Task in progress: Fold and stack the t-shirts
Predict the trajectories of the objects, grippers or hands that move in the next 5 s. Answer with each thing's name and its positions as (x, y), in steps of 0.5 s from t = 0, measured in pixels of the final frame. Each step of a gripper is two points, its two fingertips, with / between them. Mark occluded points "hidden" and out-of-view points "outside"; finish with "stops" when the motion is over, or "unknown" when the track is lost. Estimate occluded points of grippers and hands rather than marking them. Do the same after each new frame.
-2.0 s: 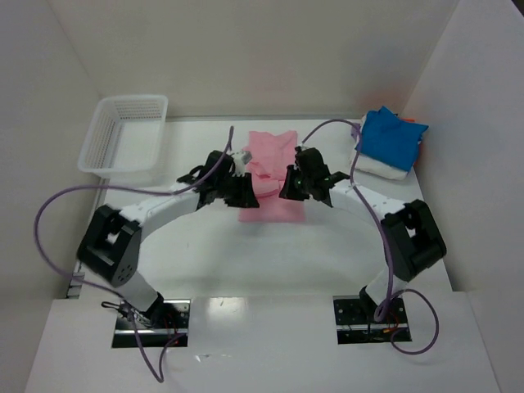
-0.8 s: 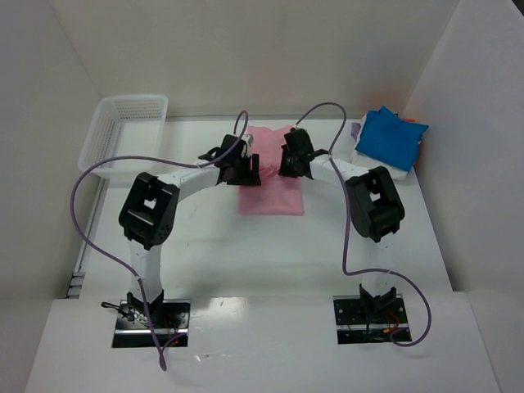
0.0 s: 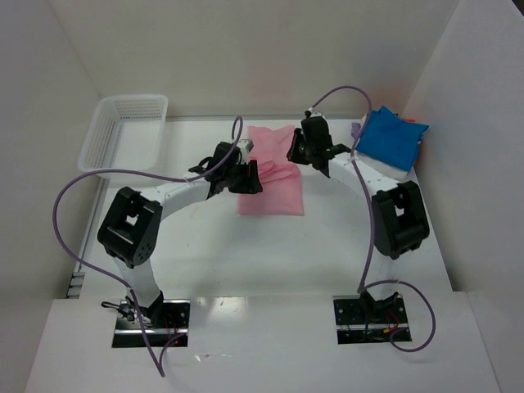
robot's left gripper: (250, 188)/(262, 189) (257, 189)/(267, 190) (256, 175)/(270, 176) (254, 152)/(270, 151) (244, 147)/(252, 148) (249, 179)/(254, 179) (251, 173)/(256, 173) (250, 166)/(256, 166) (229, 154)/(245, 153) (226, 198)/(244, 197) (231, 207)/(248, 206)
robot's right gripper: (287, 155)/(292, 156) (290, 167)/(301, 170) (299, 162)/(312, 166) (300, 170)/(313, 174) (290, 188)/(290, 188) (282, 180)/(282, 180) (285, 171)/(285, 172) (289, 164)/(289, 165) (293, 145)/(304, 147) (301, 202)/(318, 206) (296, 204)/(311, 208)

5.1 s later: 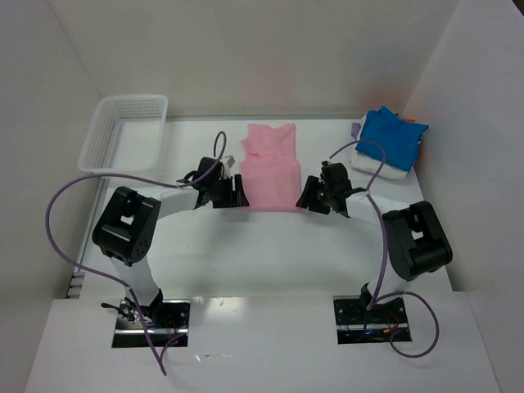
pink t-shirt: (270, 169) (270, 169) (270, 173) (268, 183) (266, 189) (267, 187) (265, 179) (265, 175) stops
robot's left gripper: (234, 206)/(249, 204) (240, 205)/(245, 204) (245, 210)/(245, 210) (241, 206)/(241, 206) (236, 179)/(236, 179) (240, 163)/(240, 163) (232, 160)/(232, 160) (230, 163)/(230, 163) (218, 161)/(234, 154) (245, 156)/(245, 156) (248, 168)/(248, 168)
robot's right gripper: (297, 204)/(309, 208) (297, 207)/(300, 208) (298, 205)/(298, 205) (302, 200)/(302, 200) (298, 176)/(298, 176) (294, 159)/(294, 159) (287, 148)/(287, 148) (284, 145)/(287, 146) (285, 138)/(289, 140) (283, 145)/(283, 145) (277, 158)/(277, 158)

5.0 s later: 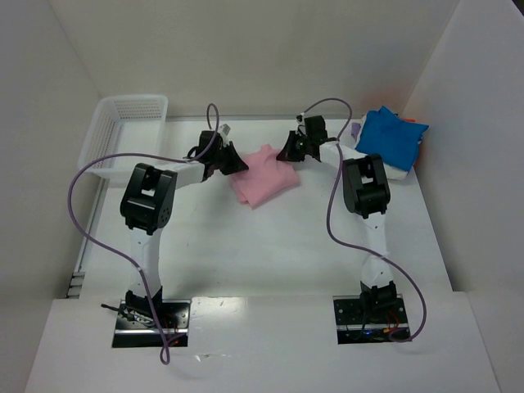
pink t-shirt: (264, 174) (261, 172) (258, 171) (256, 170) (259, 170) (265, 170) (265, 173) (257, 178) (247, 182) stops
robot's left gripper: (248, 167)/(248, 167) (244, 163)/(244, 163) (233, 159)/(233, 159) (239, 143)/(250, 141) (278, 175)/(281, 175) (265, 195)/(267, 195) (257, 199)/(258, 199) (233, 204)/(234, 204) (220, 199)/(235, 198) (219, 178)/(240, 177) (214, 175)/(237, 174)
robot's right gripper: (277, 158)/(277, 158) (274, 149)/(274, 149) (272, 144)/(272, 144) (275, 139)/(276, 139) (275, 181)/(275, 181) (284, 172)/(286, 172) (288, 157)/(297, 159) (289, 157)/(300, 160) (282, 177)/(298, 182) (274, 177)/(290, 184) (271, 175)/(288, 181)

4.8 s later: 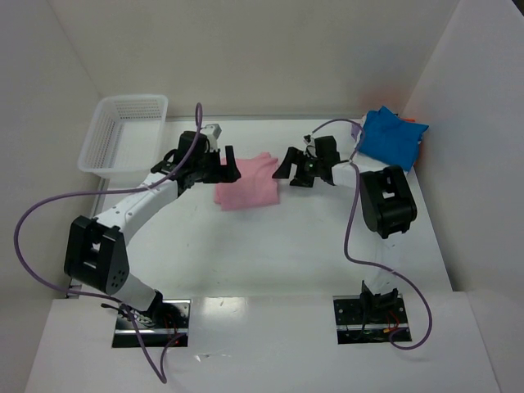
pink t-shirt: (247, 182) (247, 182) (243, 182) (242, 179) (274, 156) (323, 138) (352, 133) (369, 127) (382, 120) (392, 120) (393, 133)
robot's left gripper: (217, 175)/(240, 175) (212, 173)/(235, 172) (204, 176)/(228, 174) (198, 175)/(221, 173) (195, 172)/(218, 171) (194, 177)/(218, 176) (196, 180)/(219, 179) (199, 182)/(221, 181) (201, 184)/(223, 183) stops
robot's right gripper: (273, 176)/(289, 183) (262, 176)/(278, 182) (257, 180)/(267, 184) (261, 181)/(261, 181) (293, 150)/(293, 150) (335, 123)/(335, 123) (363, 119)/(363, 119) (384, 116)/(384, 116) (402, 113)/(402, 113) (417, 115)/(417, 115) (404, 130)/(424, 139)

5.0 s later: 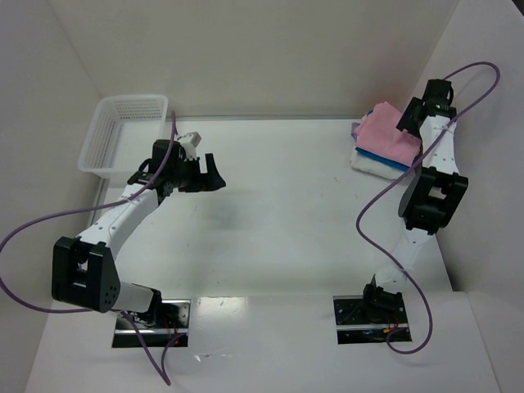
robot's left gripper: (203, 185)/(225, 184) (205, 184)/(226, 183) (202, 171)/(223, 173) (203, 170)/(224, 172) (205, 167)/(225, 170) (208, 170)/(228, 172) (202, 154)/(224, 158) (177, 154)/(203, 156) (165, 172)/(193, 170) (172, 177)/(199, 173) (170, 174)/(198, 170)
robot's right gripper: (404, 130)/(424, 139) (392, 112)/(406, 118) (399, 142)/(400, 142) (400, 137)/(406, 140) (416, 119)/(416, 119) (413, 138)/(413, 138) (398, 92)/(427, 104) (379, 139)/(406, 150) (364, 155)/(389, 164) (358, 155)/(381, 165) (357, 158)/(381, 167)

